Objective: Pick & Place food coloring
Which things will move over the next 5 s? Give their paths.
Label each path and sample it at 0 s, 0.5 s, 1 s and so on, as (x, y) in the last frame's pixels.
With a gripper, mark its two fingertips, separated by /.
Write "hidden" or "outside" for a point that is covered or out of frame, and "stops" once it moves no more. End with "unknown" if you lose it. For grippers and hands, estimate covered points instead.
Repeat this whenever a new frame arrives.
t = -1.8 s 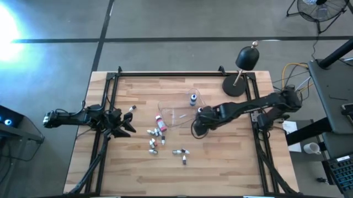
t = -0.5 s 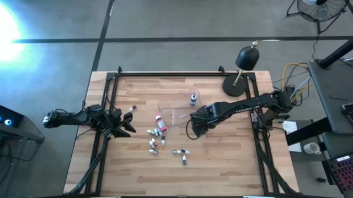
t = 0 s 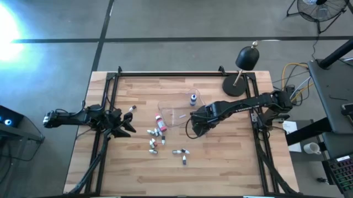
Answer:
robot's left gripper: (134, 133)/(131, 136) (133, 132)/(130, 135) (133, 131)/(130, 132) (139, 123)/(138, 124) (140, 118)/(138, 120) (143, 119)/(142, 120) (147, 120)/(149, 122) (157, 116)/(157, 120) (160, 116)/(158, 120) (157, 118)/(156, 122) (162, 119)/(161, 123)
robot's right gripper: (206, 127)/(208, 125) (201, 117)/(204, 115) (193, 101)/(196, 99) (193, 104)/(196, 101) (195, 104)/(198, 101) (197, 102)/(203, 97) (209, 100)/(215, 94) (213, 102)/(219, 96) (214, 102)/(219, 95) stops

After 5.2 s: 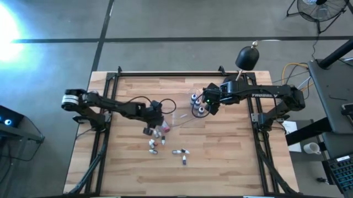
large red food coloring bottle: (164, 124) (164, 126) (165, 127) (165, 128) (167, 129) (168, 130) (167, 131) stops
robot's left gripper: (162, 119)/(161, 123) (159, 123)/(158, 126) (164, 120)/(163, 123) (165, 121)/(164, 125) (166, 122)/(165, 126) (163, 125)/(162, 129) (163, 127)/(162, 130) (163, 122)/(162, 126) (162, 128)/(160, 132) (163, 127)/(162, 131) (167, 131)/(166, 135)

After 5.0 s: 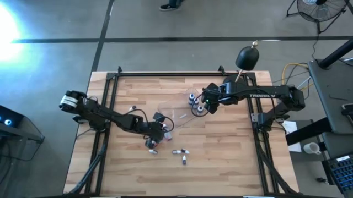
large red food coloring bottle: (167, 133) (167, 133) hidden (155, 125) (153, 125) (152, 124) (150, 123) (151, 123) (152, 122) (150, 117) (140, 120)
robot's left gripper: (167, 132)/(166, 135) (170, 139)/(167, 142) (172, 136)/(169, 139) (165, 133)/(163, 136) (160, 124)/(159, 128) (150, 117)/(151, 122) (145, 117)/(144, 122) (146, 119)/(145, 124) (147, 119)/(147, 124) (147, 119)/(147, 121) (128, 113)/(129, 115)

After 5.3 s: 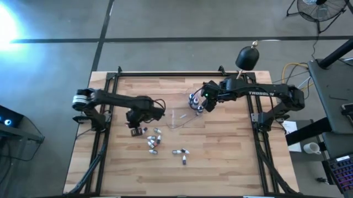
large red food coloring bottle: (133, 123) (135, 125) (138, 129) (140, 138) (136, 152) (120, 161) (115, 161) (112, 161) stops
robot's left gripper: (131, 124)/(131, 125) (130, 130)/(131, 132) (139, 129)/(140, 130) (138, 138)/(139, 139) (137, 154)/(138, 155) (119, 162)/(121, 163) (113, 161)/(114, 162) (110, 161)/(111, 162) (109, 160)/(112, 162) (110, 160)/(113, 162) (112, 155)/(115, 158)

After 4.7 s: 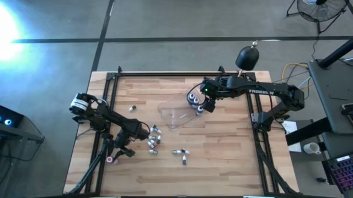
robot's left gripper: (111, 159)/(114, 161) (114, 153)/(116, 155) (124, 144)/(126, 146) (123, 153)/(126, 156) (114, 158)/(115, 163) (110, 159)/(110, 163) (104, 156)/(104, 160) (110, 155)/(110, 159) (120, 150)/(120, 155) (126, 153)/(126, 158) (132, 160)/(132, 165)
robot's right gripper: (207, 99)/(210, 92) (206, 99)/(210, 92) (206, 99)/(210, 92) (206, 100)/(210, 93) (206, 100)/(210, 93) (206, 100)/(210, 93) (206, 98)/(209, 91) (206, 97)/(210, 90) (207, 97)/(210, 90) (204, 94)/(209, 88) (202, 93)/(207, 87)

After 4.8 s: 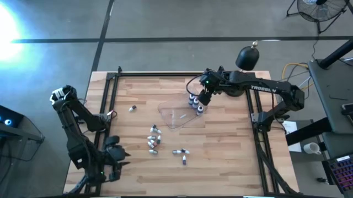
robot's left gripper: (130, 159)/(130, 163) (136, 165)/(136, 170) (138, 173)/(138, 177) (141, 169)/(141, 173) (137, 172)/(137, 176) (119, 167)/(118, 172) (112, 166)/(111, 171) (112, 166)/(111, 173) (110, 164)/(110, 170) stops

